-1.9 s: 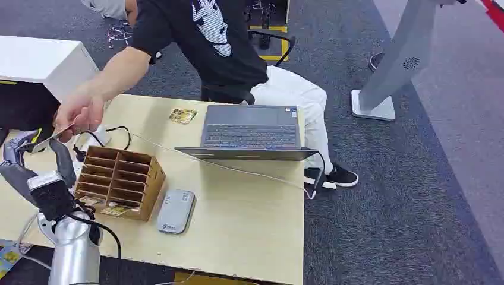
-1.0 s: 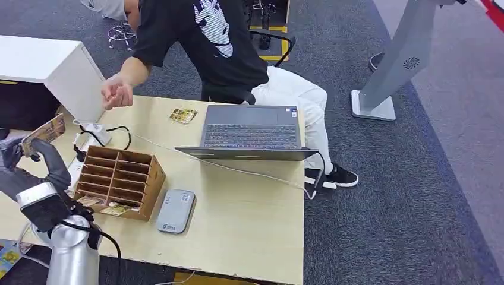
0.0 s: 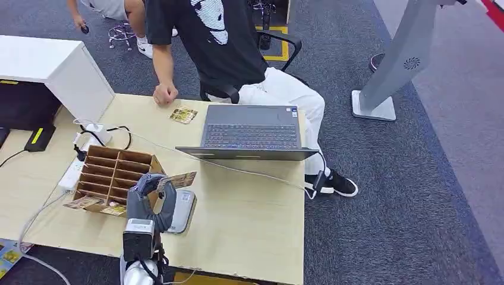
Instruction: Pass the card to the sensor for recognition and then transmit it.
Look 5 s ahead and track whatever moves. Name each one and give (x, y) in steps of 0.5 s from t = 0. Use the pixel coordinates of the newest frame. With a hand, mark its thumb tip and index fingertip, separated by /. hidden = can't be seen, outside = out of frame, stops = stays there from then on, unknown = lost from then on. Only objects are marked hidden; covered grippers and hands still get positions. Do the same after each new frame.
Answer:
brown printed card: (177, 182) (136, 196) (119, 205) (128, 199) (149, 194) (150, 202) (153, 207) (156, 209) (160, 210) (163, 212) (122, 186)
robot hand: (168, 183)/(164, 177) (131, 199)/(126, 193) (115, 207)/(110, 202) (125, 201)/(121, 195) (145, 195)/(141, 188) (147, 202)/(143, 194) (151, 208)/(148, 200) (155, 209)/(152, 201) (160, 210)/(156, 202) (164, 211)/(161, 203) (119, 195)/(117, 188)
human hand on the left: (173, 95)/(167, 102) (178, 96)/(173, 103) (165, 91)/(159, 98) (156, 89)/(149, 96) (141, 91)/(133, 97) (136, 91)/(129, 96) (135, 92)/(128, 98) outside outside outside (129, 50)/(131, 58)
background person's hand: (85, 25)/(81, 31) (92, 17)/(88, 23) outside outside outside outside outside outside outside outside outside

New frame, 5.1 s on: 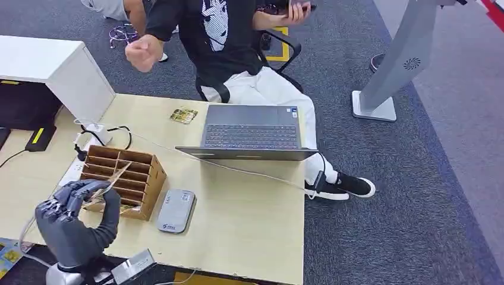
brown printed card: (113, 180) (69, 156) (76, 139) (167, 141) stops
robot hand: (109, 191)/(107, 184) (70, 160)/(67, 154) (75, 150)/(65, 139) (92, 146)/(19, 117) (83, 135)/(73, 88) (89, 165)/(86, 117) (95, 196)/(100, 147) (100, 226)/(109, 176) (99, 255)/(104, 201) (86, 259)/(92, 206) (80, 244)/(88, 193)
human hand on the left: (129, 50)/(131, 58) (60, 125)/(47, 150) (68, 135)/(62, 145) (166, 139)/(158, 142) (261, 100)/(261, 110) (262, 100)/(261, 110) (262, 100)/(261, 111) (263, 101)/(261, 112) (264, 104)/(262, 116) (265, 104)/(262, 116) (260, 104)/(258, 115)
human hand on the right: (292, 2)/(309, 6) (275, 92)/(268, 102) (295, 98)/(286, 104) (320, 93)/(312, 107) (312, 79)/(307, 91) (313, 76)/(313, 87) (314, 73)/(318, 82) (315, 71)/(323, 79) (313, 73)/(322, 80) (309, 75)/(319, 83) (303, 78)/(313, 87)
background person's hand: outside outside outside outside outside outside outside outside outside (99, 5)/(95, 9) (100, 15)/(96, 21)

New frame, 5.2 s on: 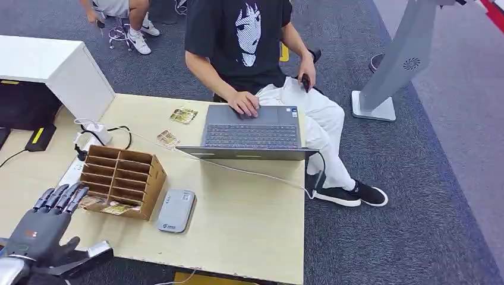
robot hand: (78, 239)/(87, 188) (91, 228)/(98, 179) (109, 228)/(113, 181) (112, 228)/(117, 181) (112, 227)/(116, 180) (112, 226)/(116, 180) (113, 226)/(116, 182) (114, 226)/(117, 186) (116, 226)/(118, 188) (115, 225)/(117, 191) (105, 213)/(108, 201)

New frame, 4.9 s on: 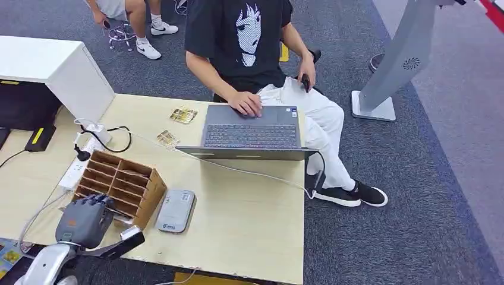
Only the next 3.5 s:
yellow printed card: (117, 213) (98, 198) (80, 184) (65, 172) hidden hidden hidden (3, 101)
robot hand: (109, 216)/(112, 204) (89, 201)/(93, 189) (68, 185)/(74, 174) (52, 173)/(58, 162) outside outside outside (2, 110)/(0, 96)
human hand on the left: (261, 105)/(260, 116) (215, 125)/(212, 134) (169, 145)/(164, 152) (121, 154)/(114, 164) (63, 124)/(52, 150) (25, 104)/(15, 136) (16, 101)/(13, 119) (9, 99)/(13, 106)

